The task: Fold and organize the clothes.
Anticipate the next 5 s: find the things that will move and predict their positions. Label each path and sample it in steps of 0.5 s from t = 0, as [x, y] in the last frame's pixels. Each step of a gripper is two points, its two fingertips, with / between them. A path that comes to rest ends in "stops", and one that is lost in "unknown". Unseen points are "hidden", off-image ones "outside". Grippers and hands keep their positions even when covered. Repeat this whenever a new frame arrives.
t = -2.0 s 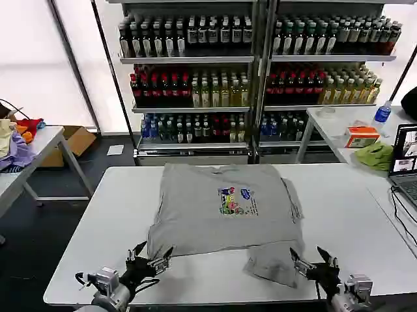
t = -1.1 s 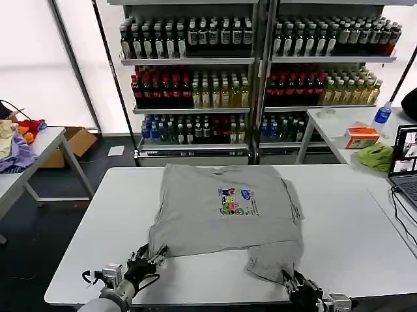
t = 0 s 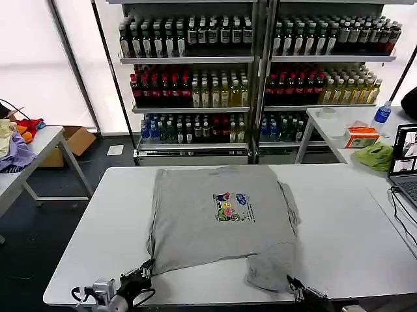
gray printed shirt: [223, 222] [218, 222] [216, 212] [215, 204] [215, 203] [216, 203] [217, 206] [214, 227] [211, 236] stops
robot's left gripper: [153, 264]/[153, 264] [139, 255]/[139, 255] [141, 222]/[148, 222] [138, 197]/[157, 196] [144, 211]/[149, 211] [153, 225]/[153, 225] [152, 232]/[152, 232] [125, 258]/[147, 256] [102, 248]/[126, 247] [107, 212]/[128, 214] [121, 197]/[139, 200]
robot's right gripper: [283, 283]/[283, 283] [281, 247]/[281, 247] [274, 199]/[283, 199] [261, 188]/[281, 186] [282, 217]/[282, 217] [285, 227]/[285, 227] [285, 233]/[285, 233] [276, 260]/[299, 257] [280, 224]/[303, 220] [265, 184]/[282, 179] [249, 182]/[265, 177]

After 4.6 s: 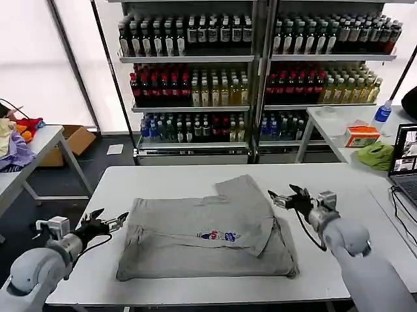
gray printed shirt: [210, 237] [210, 237] [210, 237] [210, 236] [210, 236] [210, 238] [210, 243] [210, 248] [210, 250] [210, 250] [204, 250]
robot's left gripper: [110, 207]/[130, 210] [123, 196]/[141, 198] [145, 203]/[147, 203] [145, 203]/[146, 203] [143, 201]/[144, 201] [136, 190]/[137, 190] [128, 216]/[131, 217] [114, 238]/[137, 243] [115, 251]/[139, 250] [132, 253]/[132, 253] [133, 255]/[134, 255]
robot's right gripper: [261, 180]/[278, 175] [247, 182]/[263, 178] [245, 184]/[245, 184] [243, 185]/[243, 185] [244, 175]/[244, 175] [252, 175]/[252, 175] [267, 215]/[268, 215] [277, 229]/[299, 226] [291, 219]/[314, 216] [291, 223]/[314, 219] [289, 224]/[313, 219]

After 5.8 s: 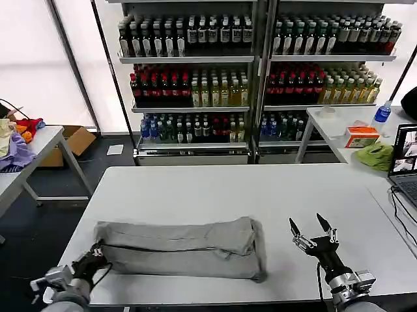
gray printed shirt: [182, 249] [155, 242] [154, 241] [168, 245] [170, 248] [171, 248] [171, 248] [171, 248] [173, 248] [159, 245] [120, 237]
robot's left gripper: [101, 239]/[102, 239] [63, 203]/[63, 203] [124, 205]/[124, 205] [172, 219]/[173, 219] [189, 234]/[209, 232] [184, 235]/[204, 234] [138, 226]/[160, 224] [127, 234]/[148, 230] [146, 237]/[146, 237] [145, 231]/[146, 231] [98, 215]/[99, 215]
robot's right gripper: [290, 216]/[313, 212] [290, 216]/[314, 212] [287, 219]/[311, 215] [284, 223]/[307, 219] [282, 224]/[305, 220] [285, 220]/[308, 216] [281, 224]/[304, 220] [280, 224]/[303, 220] [281, 225]/[304, 220] [282, 223]/[305, 218] [284, 228]/[307, 224]

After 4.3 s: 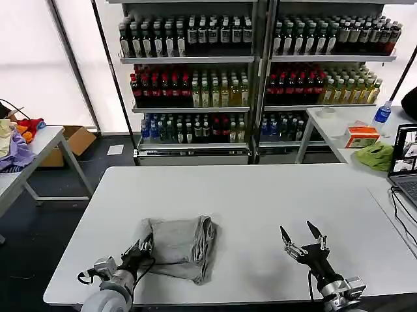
gray printed shirt: [175, 248] [136, 240] [96, 232] [96, 227] [142, 231] [174, 236] [188, 239] [188, 239] [197, 239] [208, 238] [222, 237]
robot's left gripper: [150, 237]/[151, 237] [124, 217]/[124, 217] [65, 211]/[65, 211] [79, 203]/[80, 203] [170, 217]/[172, 216] [191, 216]/[203, 205] [153, 203]/[166, 191] [137, 203]/[151, 191] [128, 204]/[142, 192] [125, 202]/[140, 190] [125, 202]/[140, 190]
robot's right gripper: [281, 223]/[304, 219] [283, 226]/[306, 222] [289, 227]/[312, 224] [301, 223]/[325, 222] [298, 224]/[322, 222] [272, 217]/[294, 216] [225, 229]/[244, 226] [216, 236]/[216, 236] [213, 231]/[213, 231] [245, 233]/[245, 233] [264, 221]/[284, 219]

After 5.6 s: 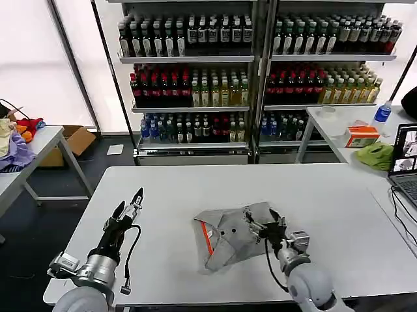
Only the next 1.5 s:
robot's left gripper: [126, 200]/[141, 189] [127, 200]/[141, 189] [123, 203]/[143, 198] [104, 205]/[132, 206]
robot's right gripper: [247, 210]/[267, 207] [240, 207]/[260, 205] [286, 182]/[309, 181] [302, 200]/[327, 198]

